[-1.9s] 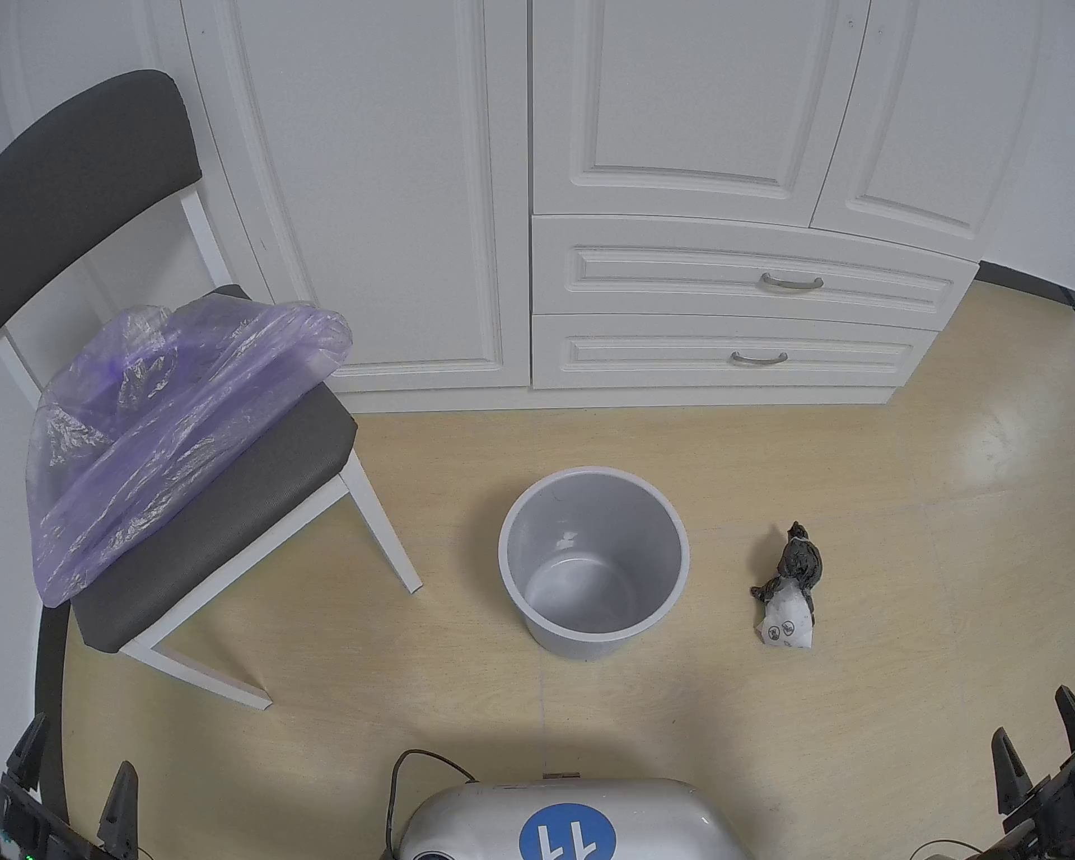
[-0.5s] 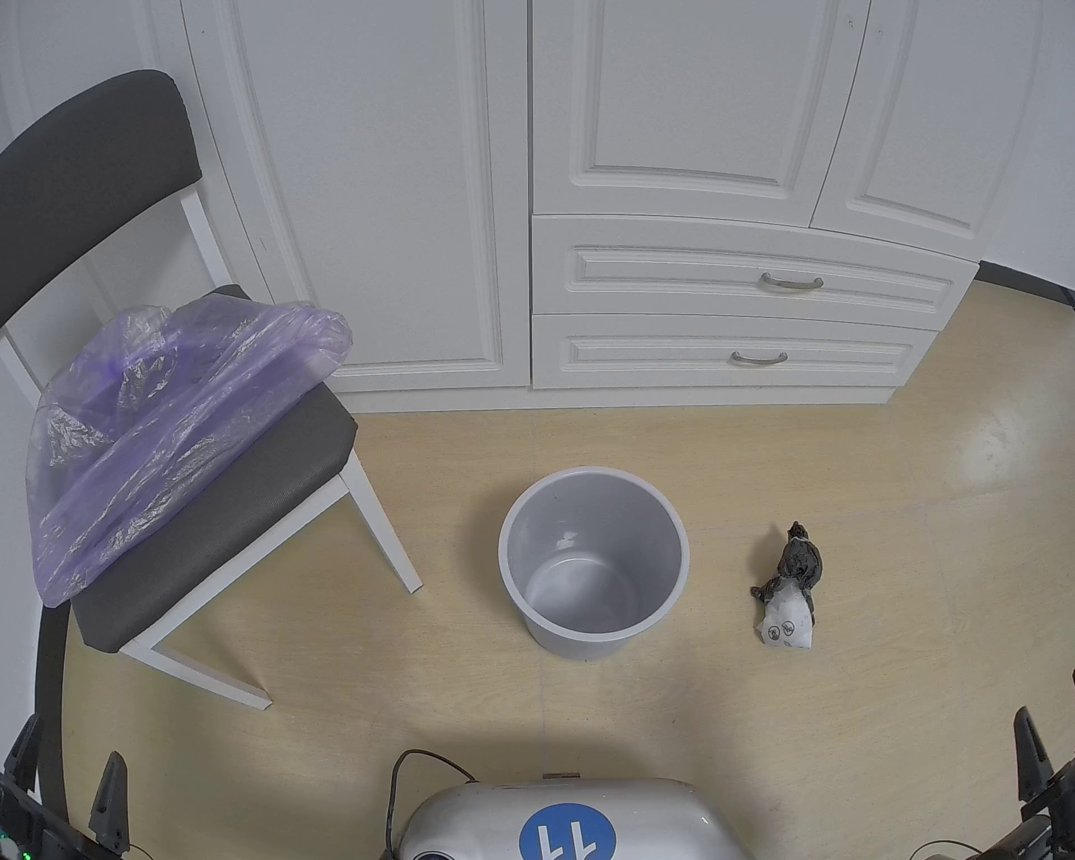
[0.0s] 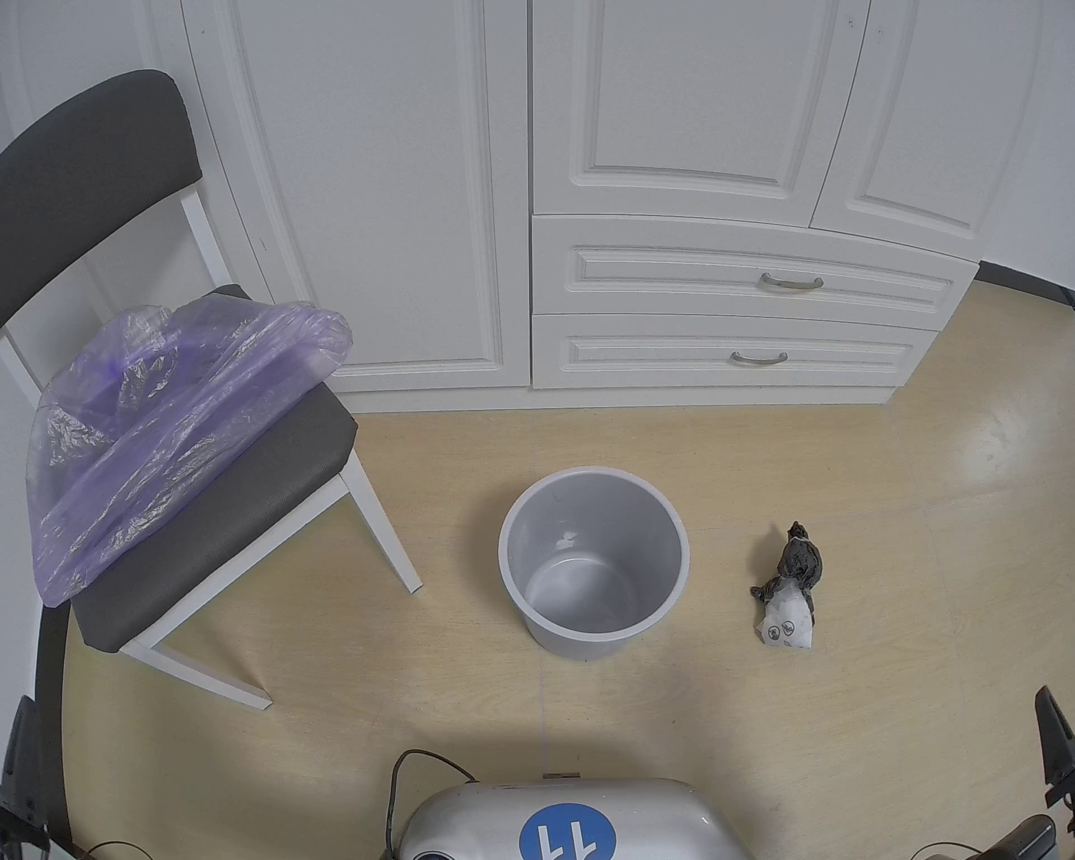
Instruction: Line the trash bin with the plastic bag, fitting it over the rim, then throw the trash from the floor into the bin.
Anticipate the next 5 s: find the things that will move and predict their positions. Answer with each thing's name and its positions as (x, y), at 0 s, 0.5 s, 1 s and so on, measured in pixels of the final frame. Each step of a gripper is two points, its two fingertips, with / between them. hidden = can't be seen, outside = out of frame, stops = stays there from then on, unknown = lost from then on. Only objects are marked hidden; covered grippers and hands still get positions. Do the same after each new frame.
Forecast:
purple plastic bag: (168, 425) (168, 425) (168, 425) (168, 425) (168, 425) (168, 424) (168, 422) (169, 410) (171, 401) (176, 393) (191, 382)
robot's left gripper: outside/(34, 704) outside/(56, 530) (6, 463)/(76, 473) (21, 530)/(89, 551) (29, 563)/(102, 599) (9, 558)/(78, 593) (3, 556)/(68, 586) outside/(54, 538) outside/(55, 521) (30, 520)/(34, 521) (51, 466)/(54, 467)
robot's right gripper: (1042, 692)/outside (1046, 572)/outside (979, 483)/(1034, 492) (931, 523)/(993, 525) (926, 540)/(989, 538) (916, 554)/(981, 549) (912, 560)/(977, 554) (910, 561)/(975, 555) (906, 565)/(971, 557) (899, 569)/(965, 557) (901, 574)/(967, 560)

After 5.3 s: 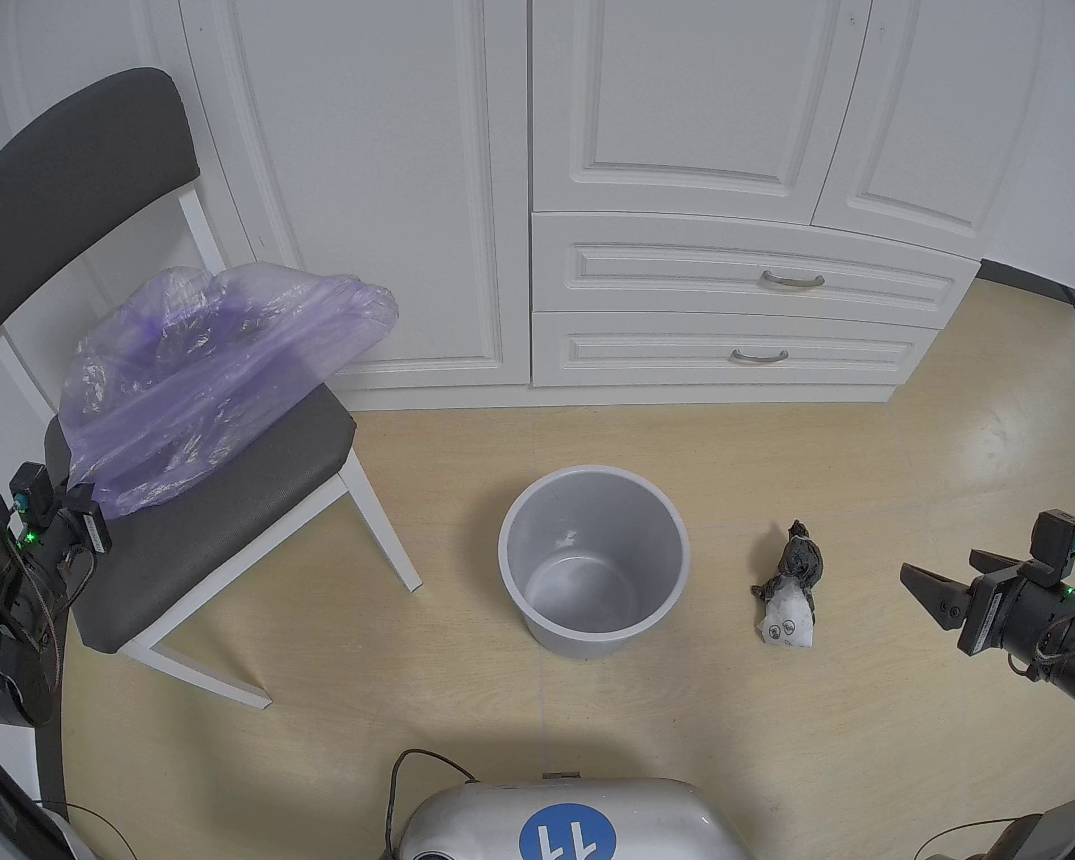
purple plastic bag: (208, 373) (233, 393) (302, 410) (373, 400) (465, 395) (504, 412) (508, 443) (497, 497) (504, 530) (505, 531) (485, 525)
robot's left gripper: (90, 469)/(94, 469) (128, 444)/(132, 445) (201, 414)/(206, 416) (277, 381)/(283, 382) (405, 377)/(413, 379) (429, 394)/(437, 397) (430, 418)/(438, 422) (438, 483)/(445, 488) (422, 495)/(429, 501) (416, 495)/(423, 501) (378, 488)/(384, 495)
robot's right gripper: (907, 570)/(972, 556) (918, 562)/(982, 545) (931, 539)/(995, 523) (939, 530)/(1003, 512) (942, 540)/(1007, 509) (903, 467)/(962, 454) (810, 488)/(884, 477) (811, 520)/(885, 504) (806, 529)/(881, 507) (798, 546)/(869, 529) (792, 558)/(864, 542)

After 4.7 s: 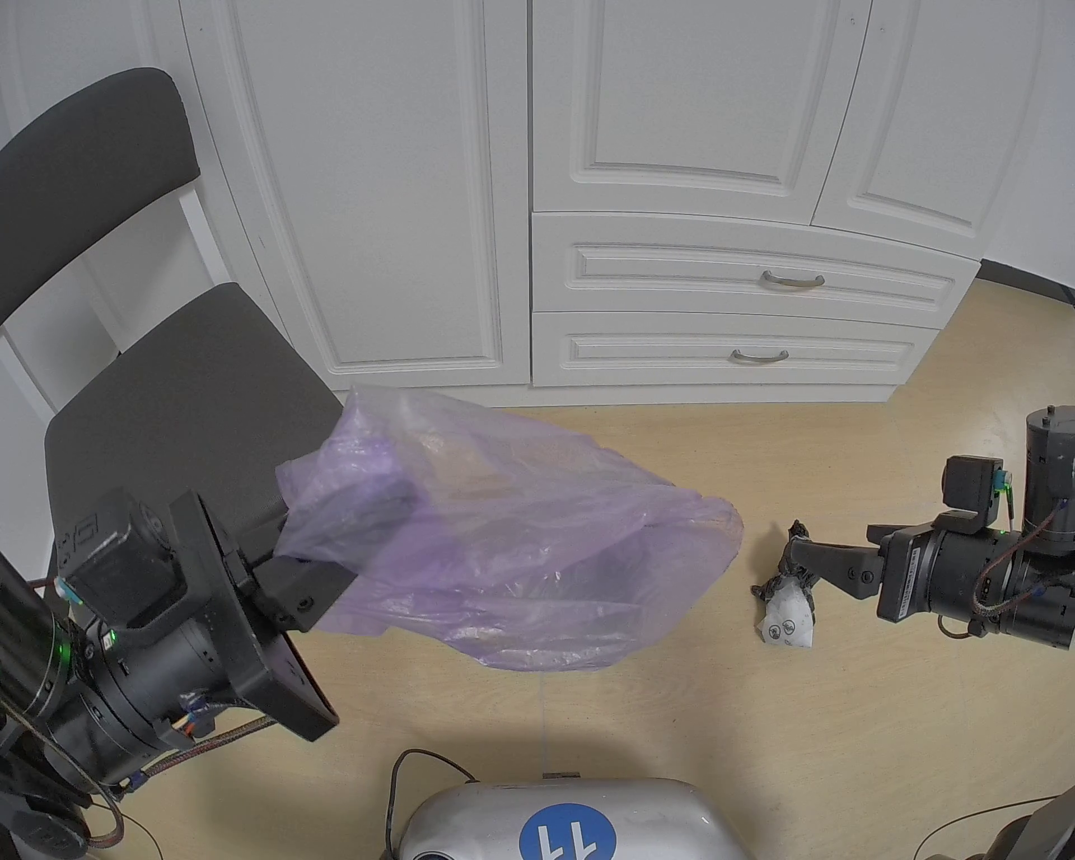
purple plastic bag: (504, 531) (472, 522) (440, 512) (442, 502) (442, 511) (464, 524) (469, 544) (465, 550) (468, 555) (457, 564) (446, 574)
robot's left gripper: (404, 492)/(411, 499) (356, 481)/(362, 489) (340, 470)/(345, 477) (336, 457)/(341, 464) (350, 472)/(355, 478) (365, 485)/(371, 492) (373, 502)/(379, 509) (374, 509)/(380, 516) (376, 512)/(382, 518) (370, 505)/(376, 512) (361, 510)/(367, 518)
robot's right gripper: (798, 548)/(870, 532) (775, 568)/(849, 551) (759, 587)/(834, 567) (760, 591)/(835, 569) (754, 600)/(830, 577) (761, 588)/(837, 566) (779, 594)/(853, 554) (755, 601)/(835, 561) (728, 567)/(815, 535) (710, 594)/(792, 565) (684, 606)/(764, 584)

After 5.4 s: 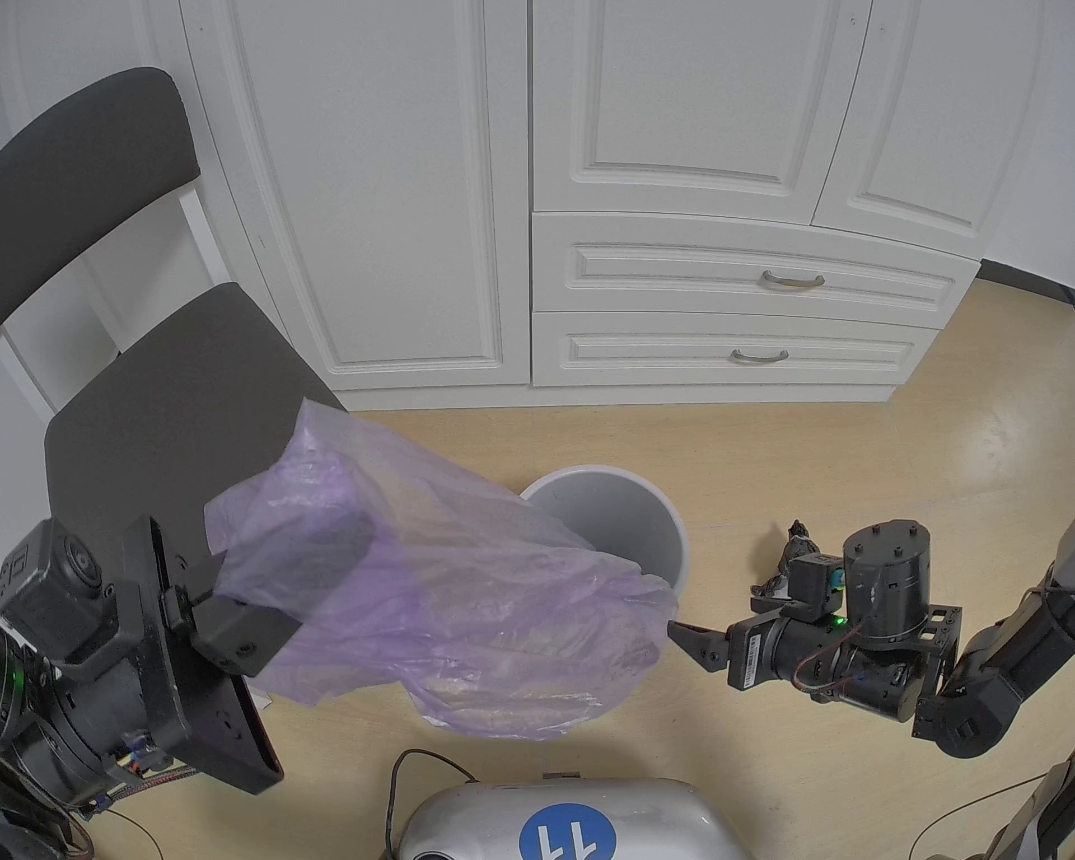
purple plastic bag: (437, 581) (450, 618) (419, 613) (400, 626) (402, 645) (441, 641) (498, 623) (536, 595) (570, 560) (593, 551) (601, 559)
robot's left gripper: (361, 523)/(367, 531) (353, 584)/(357, 595) (329, 599)/(333, 612) (259, 593)/(260, 610) (266, 630)/(266, 648) (315, 632)/(317, 648) (400, 564)/(405, 573) (424, 524)/(430, 529) (413, 465)/(420, 467) (436, 458)/(443, 460) (434, 474)/(441, 476)
robot's right gripper: (673, 628)/(752, 604) (686, 608)/(762, 589) (661, 628)/(723, 620) (659, 618)/(711, 618) (647, 624)/(693, 620) (677, 621)/(680, 621) (690, 614)/(693, 614) (712, 565)/(716, 565) (750, 521)/(754, 521) (778, 496)/(782, 496) (787, 507)/(792, 507)

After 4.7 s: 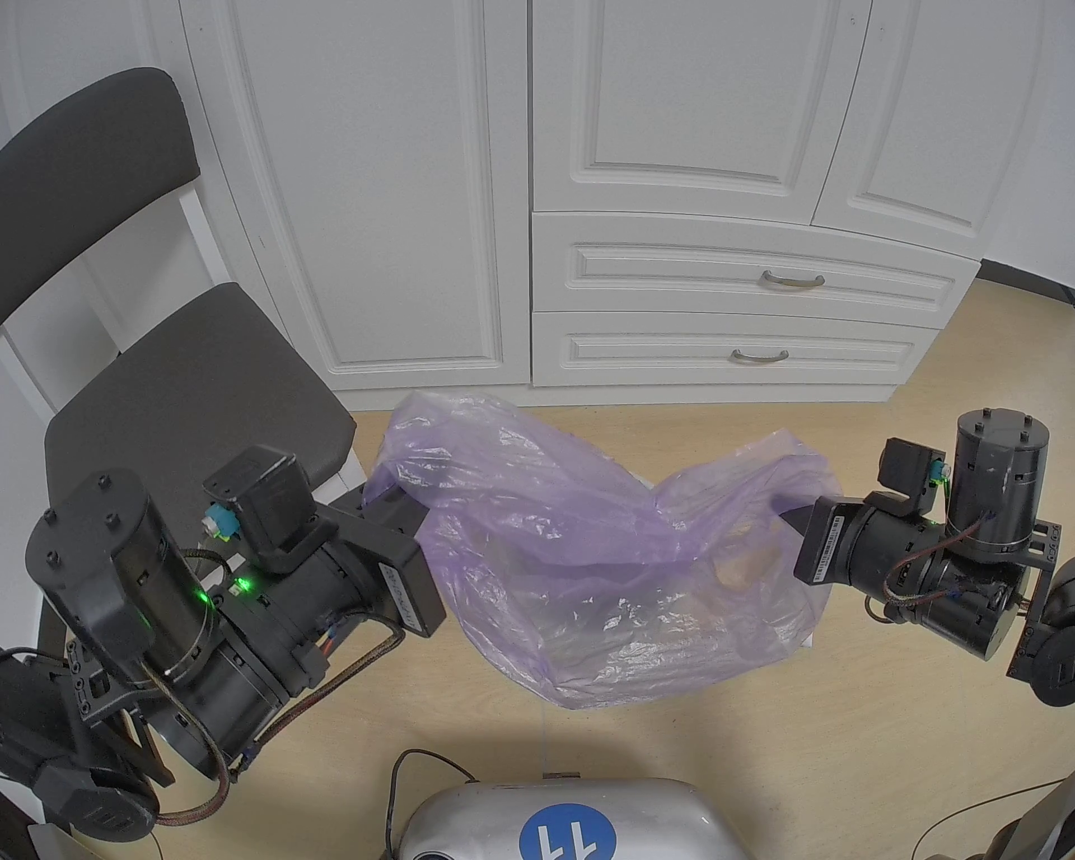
robot's left gripper: (438, 465)/(445, 467) (428, 479)/(435, 481) (421, 477)/(428, 479) (402, 471)/(409, 472) (399, 472)/(404, 474) (394, 494)/(399, 495) (380, 501)/(385, 503) (375, 500)/(380, 502) (365, 496)/(370, 498) (361, 495)/(366, 497) (353, 492)/(358, 494)
robot's right gripper: (776, 501)/(780, 501) (793, 513)/(797, 513) (802, 536)/(807, 535) (806, 545)/(811, 544) (793, 550)/(797, 550) (794, 560)/(798, 560) (804, 564)/(808, 563) (814, 563)/(818, 562) (823, 563)/(827, 562) stops

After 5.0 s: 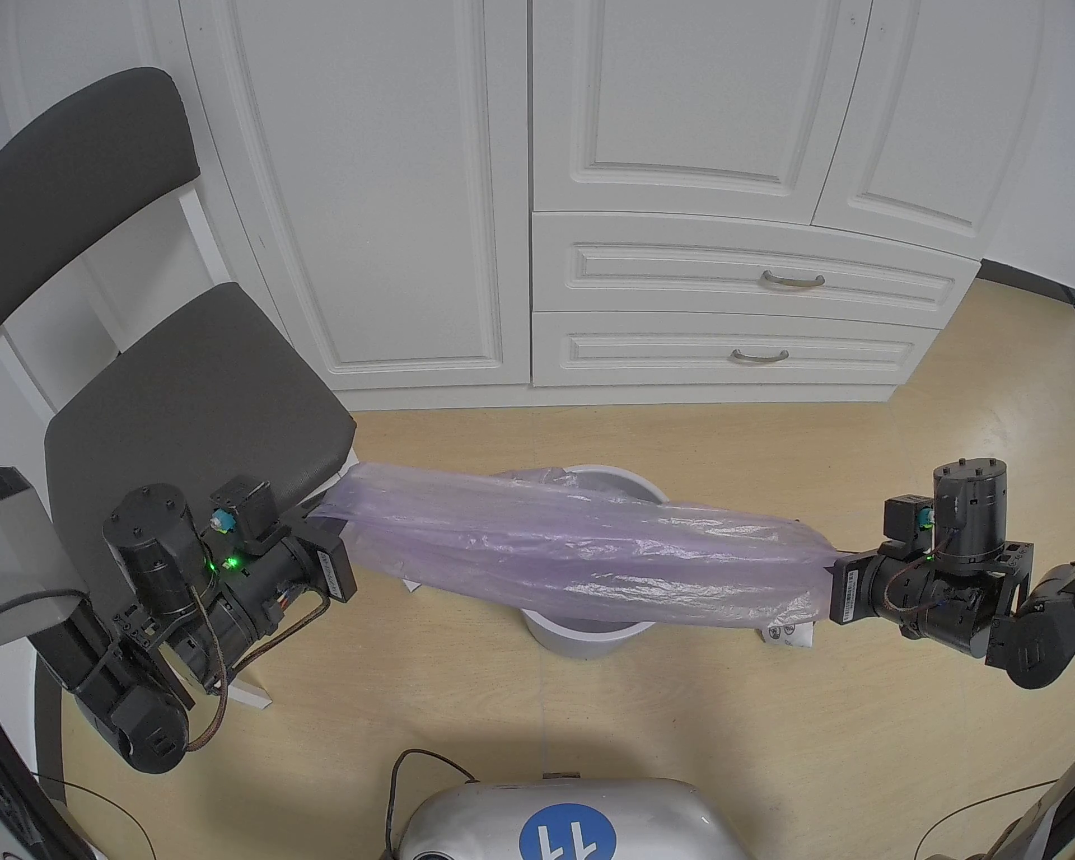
purple plastic bag: (581, 549) (588, 546) (616, 522) (628, 543) (622, 548) (621, 566) (618, 565) (609, 558) (600, 553) (601, 569) (601, 579)
robot's left gripper: (353, 492)/(358, 494) (368, 489)/(373, 491) (505, 457)/(511, 459) (552, 493)/(558, 495) (556, 487)/(561, 488) (557, 501)/(562, 502) (561, 493)/(567, 493) (543, 472)/(548, 471) (521, 469)/(525, 467) (559, 496)/(563, 495) (603, 539)/(608, 537)
robot's right gripper: (828, 559)/(831, 558) (827, 551)/(831, 550) (770, 506)/(774, 505) (763, 533)/(767, 531) (745, 527)/(749, 527) (728, 527)/(732, 527) (715, 523)/(719, 524) (708, 516)/(712, 517) (698, 523)/(702, 525) (665, 520)/(668, 522) (678, 555)/(682, 557)

